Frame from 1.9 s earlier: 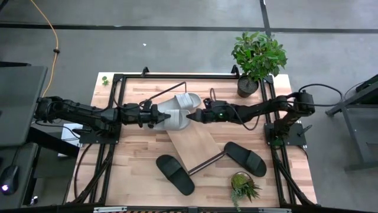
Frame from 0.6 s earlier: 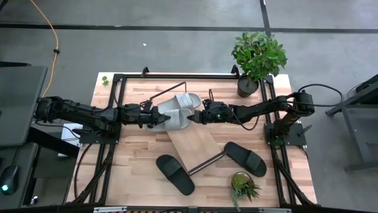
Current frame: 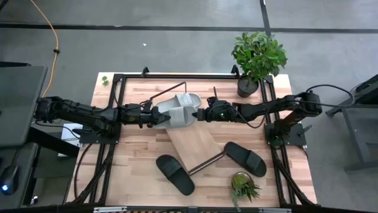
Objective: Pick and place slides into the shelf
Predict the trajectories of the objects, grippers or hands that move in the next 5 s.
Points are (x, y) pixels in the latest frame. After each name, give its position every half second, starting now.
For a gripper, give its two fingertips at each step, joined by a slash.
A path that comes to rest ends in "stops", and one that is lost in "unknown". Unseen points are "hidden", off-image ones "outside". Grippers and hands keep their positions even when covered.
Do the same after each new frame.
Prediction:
white slide sandal: (174, 118) (180, 118) (186, 119) (188, 120) (186, 120) (186, 119) (185, 118) stops
robot's right gripper: (192, 114)/(193, 114) (205, 113)/(206, 113) (210, 121)/(210, 121) (210, 117)/(210, 118) (206, 117)/(206, 117) (206, 115)/(206, 115) (203, 114)/(203, 114) (200, 114)/(201, 115) (202, 114)/(203, 114) (203, 112)/(203, 113) (202, 110)/(204, 111)

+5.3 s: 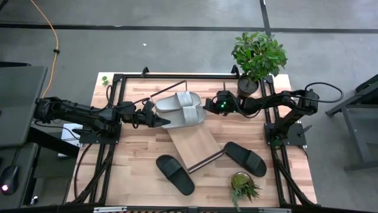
robot's left gripper: (171, 122)/(171, 122) (167, 135)/(166, 135) (157, 148)/(158, 148) (154, 153)/(155, 153) (156, 150)/(157, 152) (158, 156)/(159, 157) (164, 161)/(166, 163) (164, 163)/(168, 168) (165, 163)/(168, 167) (166, 164)/(170, 168) (167, 165)/(170, 168)
robot's right gripper: (203, 108)/(205, 109) (204, 104)/(206, 105) (202, 107)/(203, 107) (206, 106)/(207, 105) (206, 113)/(207, 112) (206, 119)/(207, 118) (206, 123)/(207, 122) stops

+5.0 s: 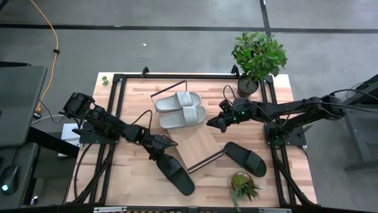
black slide sandal: (175, 175) (175, 176) (172, 180) (168, 169) (165, 159) (165, 146) (169, 133) (177, 129) (182, 129) (186, 129) (190, 131)
robot's left gripper: (167, 165)/(170, 168) (167, 168)/(168, 168) (164, 172)/(164, 172) (161, 171)/(161, 171) (159, 159)/(159, 159) (156, 140)/(156, 140) (158, 130)/(158, 130) (165, 127)/(165, 127) (175, 128)/(175, 128) (179, 127)/(179, 127) (184, 130)/(184, 130)

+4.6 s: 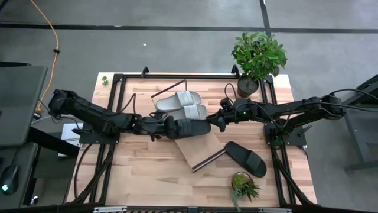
robot's left gripper: (181, 128)/(181, 128) (184, 130)/(184, 130) (180, 130)/(180, 130) (180, 130)/(180, 130) (178, 131)/(181, 129) (177, 134)/(181, 132) (172, 129)/(175, 128) (167, 141)/(170, 141) (161, 141)/(163, 142) stops
robot's right gripper: (205, 120)/(206, 118) (205, 121)/(206, 119) (205, 121)/(206, 119) (205, 121)/(206, 118) (205, 121)/(206, 118) (205, 121)/(206, 118) (206, 121)/(207, 119) (207, 123)/(208, 121) (214, 113)/(216, 112) stops

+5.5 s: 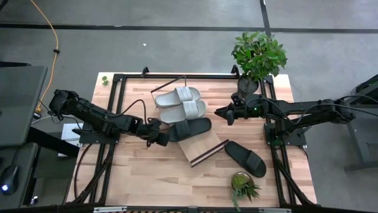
robot's left gripper: (164, 140)/(166, 141) (166, 139)/(167, 139) (167, 138)/(168, 138) (163, 142)/(165, 142) (158, 150)/(160, 150) (159, 148)/(161, 149) (166, 148)/(167, 149) (165, 150)/(166, 151) stops
robot's right gripper: (215, 112)/(216, 110) (215, 112)/(216, 111) (215, 112)/(216, 111) (215, 112)/(216, 110) (230, 119)/(231, 117) (244, 138)/(247, 137) (245, 136)/(248, 136) (244, 143)/(247, 144) (246, 149)/(249, 149) (252, 148)/(255, 145) (252, 147)/(253, 143)

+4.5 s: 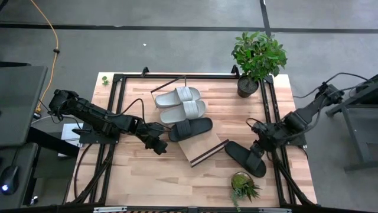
black slide sandal: (246, 159) (246, 159) (246, 159) (247, 159) (248, 160) (249, 160) (250, 159) (249, 154) (248, 150) (246, 144) (242, 139)
robot's right gripper: (252, 148)/(255, 145) (252, 147)/(253, 143) (251, 152)/(250, 149) (249, 156)/(248, 153) (253, 160)/(252, 157) (255, 161)/(254, 157) (256, 162)/(256, 161) (254, 160)/(254, 160) (252, 156)/(252, 156) (248, 147)/(248, 147) (248, 147)/(248, 147)

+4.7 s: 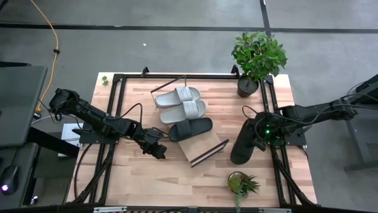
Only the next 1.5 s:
black slide sandal: (245, 142) (239, 138) (233, 133) (227, 129)
robot's right gripper: (247, 146)/(247, 146) (247, 148)/(247, 148) (246, 146)/(246, 146) (233, 129)/(233, 129)

